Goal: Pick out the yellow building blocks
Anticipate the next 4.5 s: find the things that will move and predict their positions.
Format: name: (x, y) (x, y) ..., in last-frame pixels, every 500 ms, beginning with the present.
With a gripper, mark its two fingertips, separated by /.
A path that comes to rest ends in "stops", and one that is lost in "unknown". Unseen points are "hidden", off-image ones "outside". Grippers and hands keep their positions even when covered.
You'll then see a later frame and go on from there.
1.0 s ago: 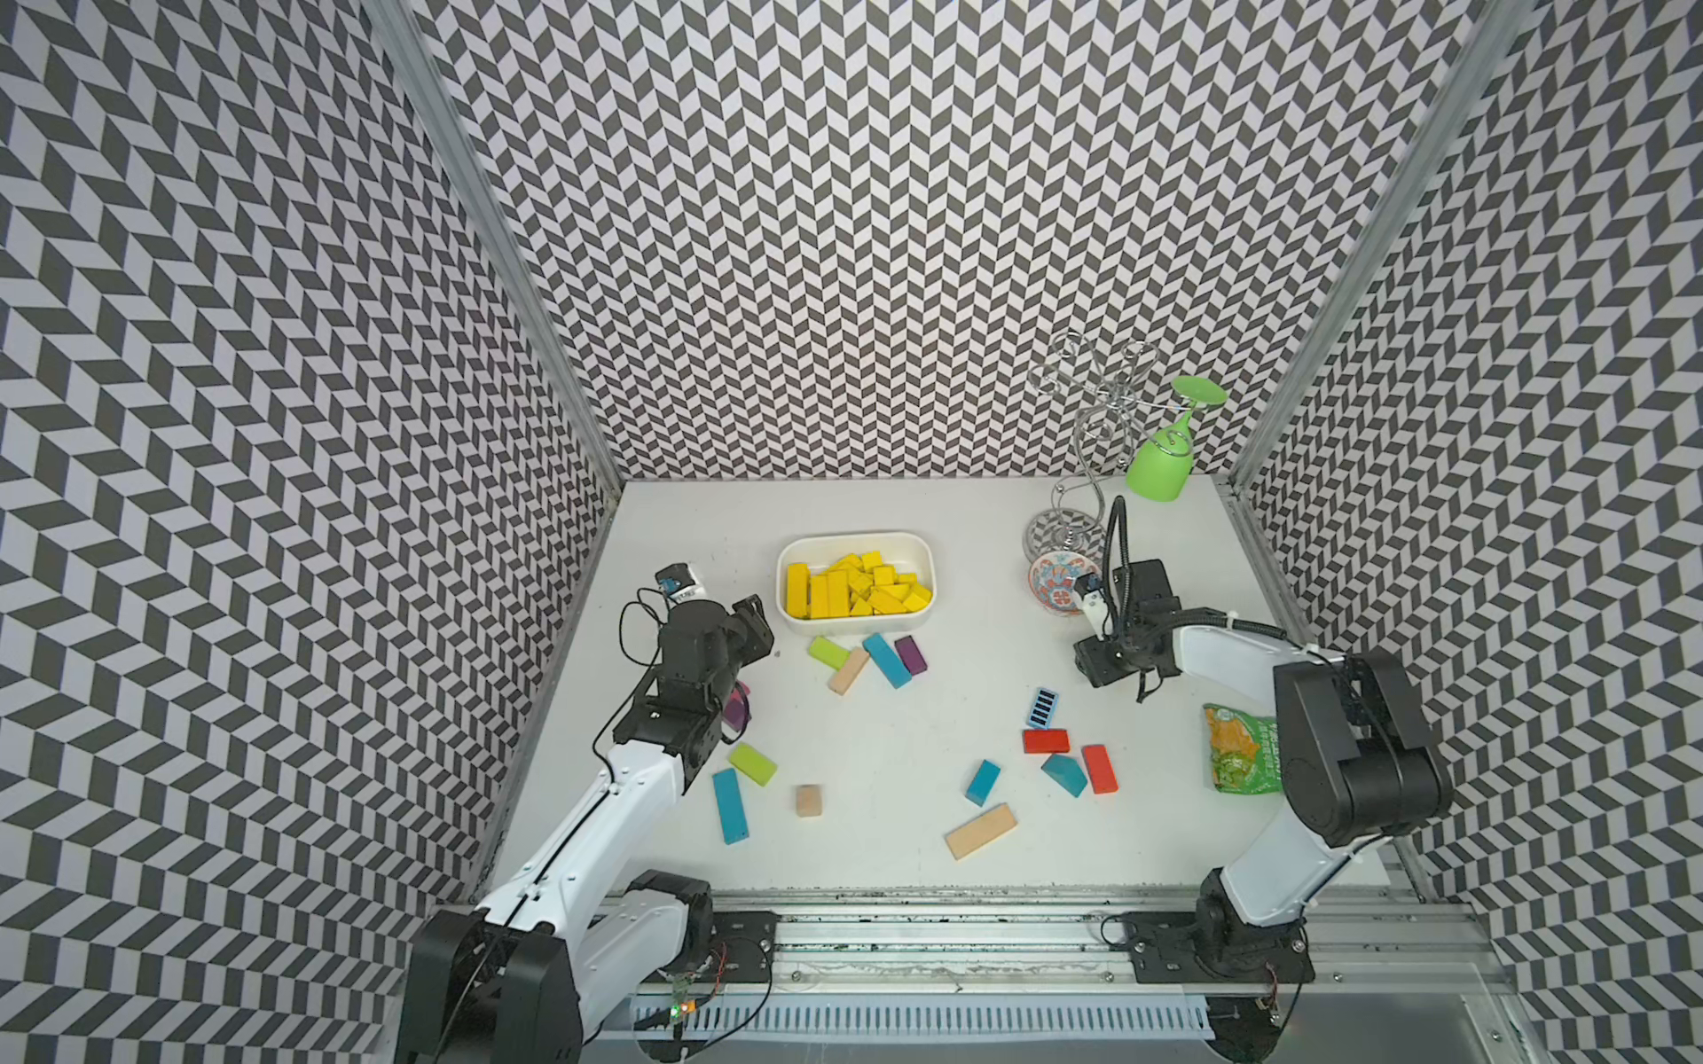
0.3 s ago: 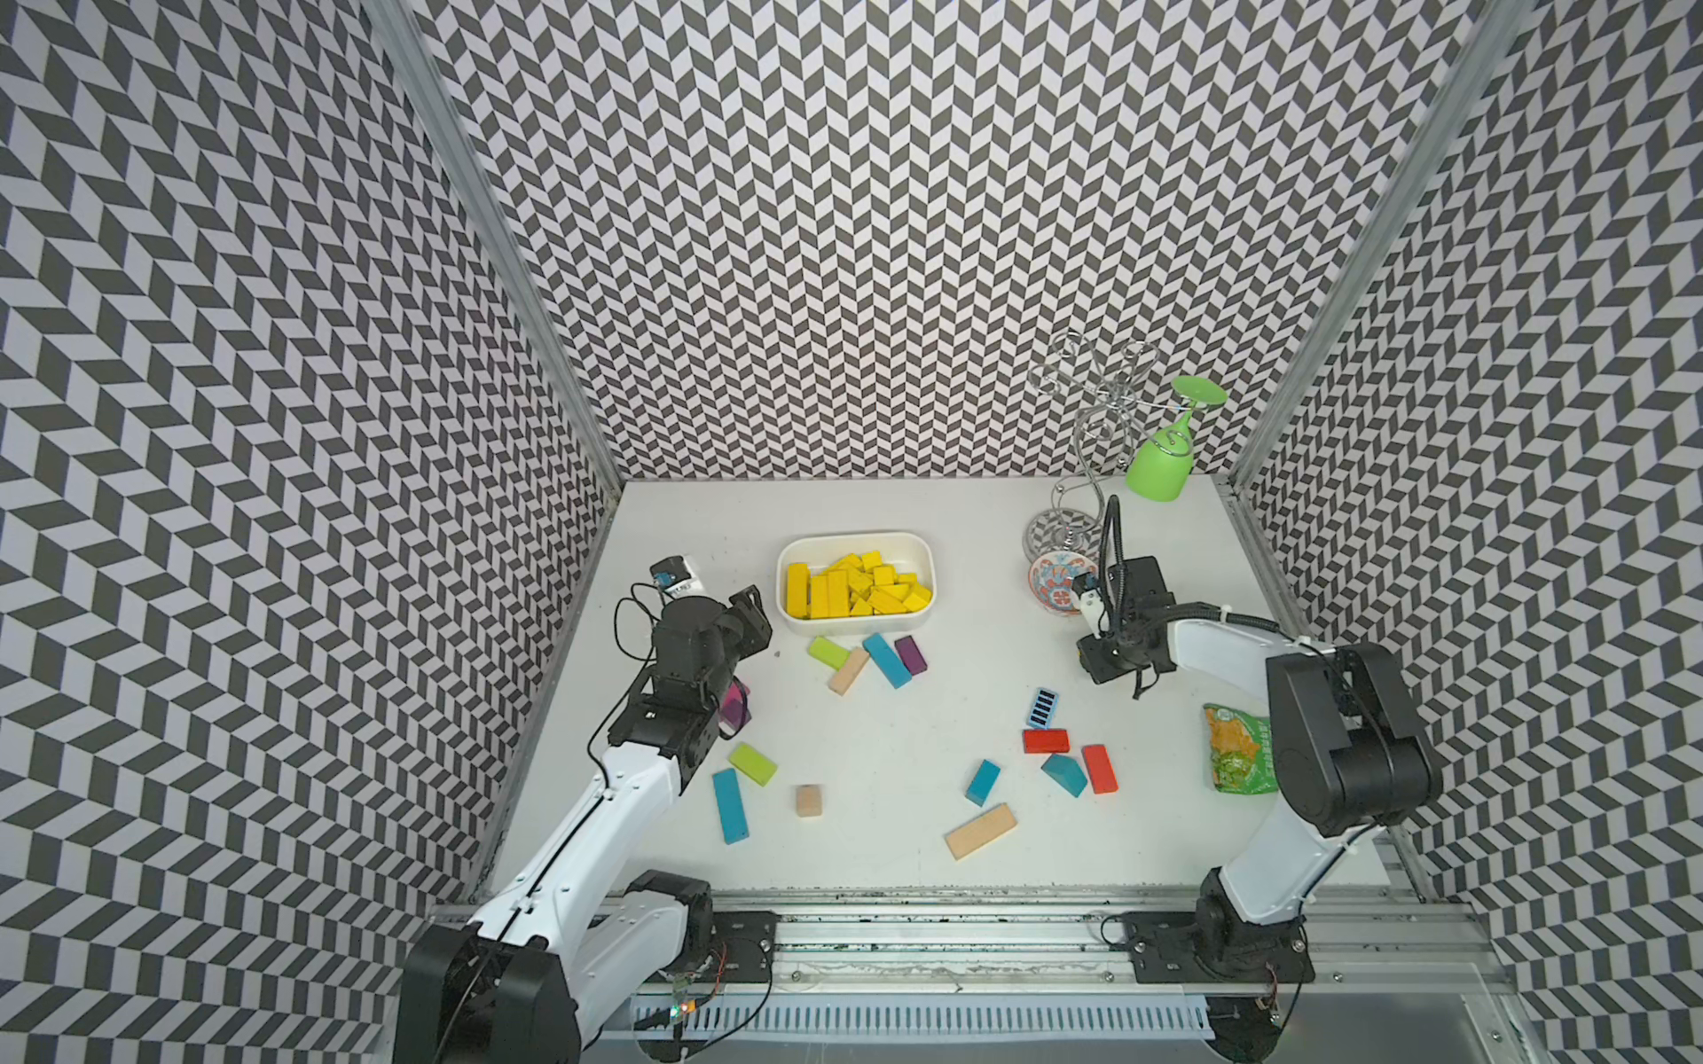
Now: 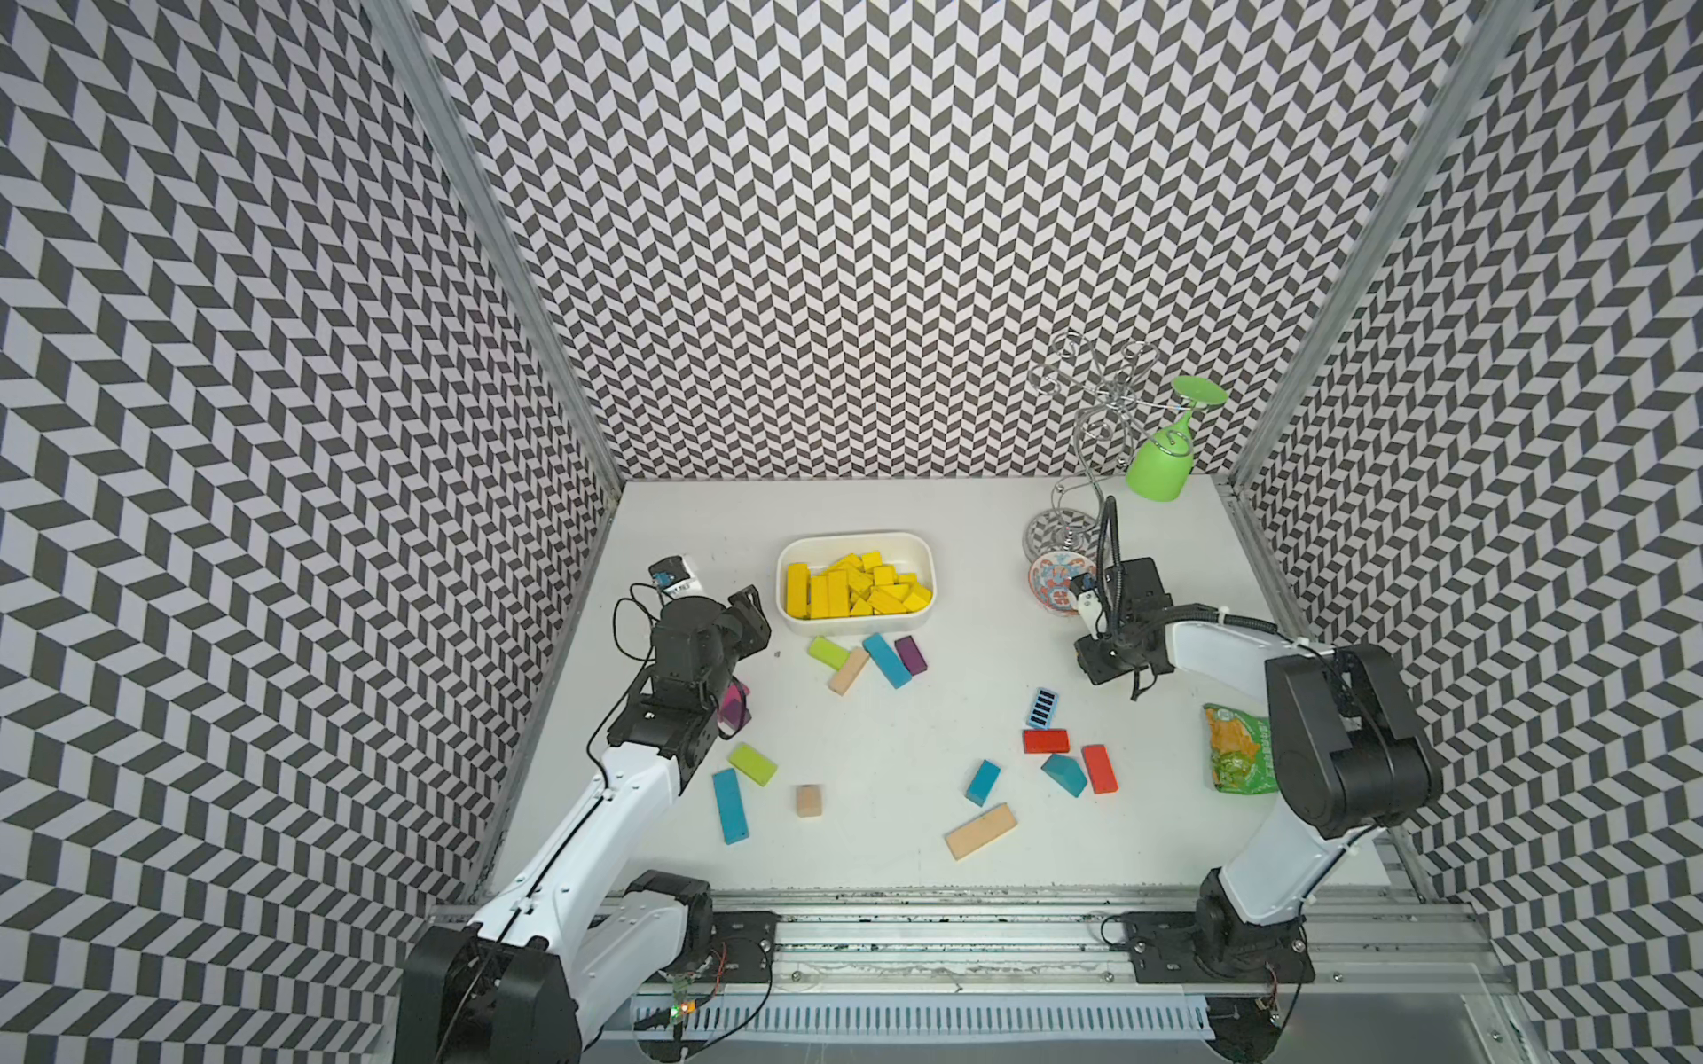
small yellow block: hidden hidden (1056, 649) (941, 595) (876, 580) stops
left gripper: (753, 588)/(732, 596) (753, 585)/(729, 593) (750, 583)/(726, 591) (745, 587)/(721, 595) (733, 594)/(709, 605) (725, 600)/(698, 612) (718, 620)/(675, 629) (730, 615)/(664, 626) (740, 605)/(661, 620) (740, 604)/(660, 620)
right gripper: (1078, 654)/(1094, 684) (1083, 657)/(1102, 686) (1054, 646)/(1067, 668) (941, 588)/(938, 607) (877, 569)/(868, 589) (911, 573)/(906, 597) (1064, 606)/(1097, 615) (1130, 613)/(1193, 614) (1134, 603)/(1207, 606) (1134, 598)/(1208, 604)

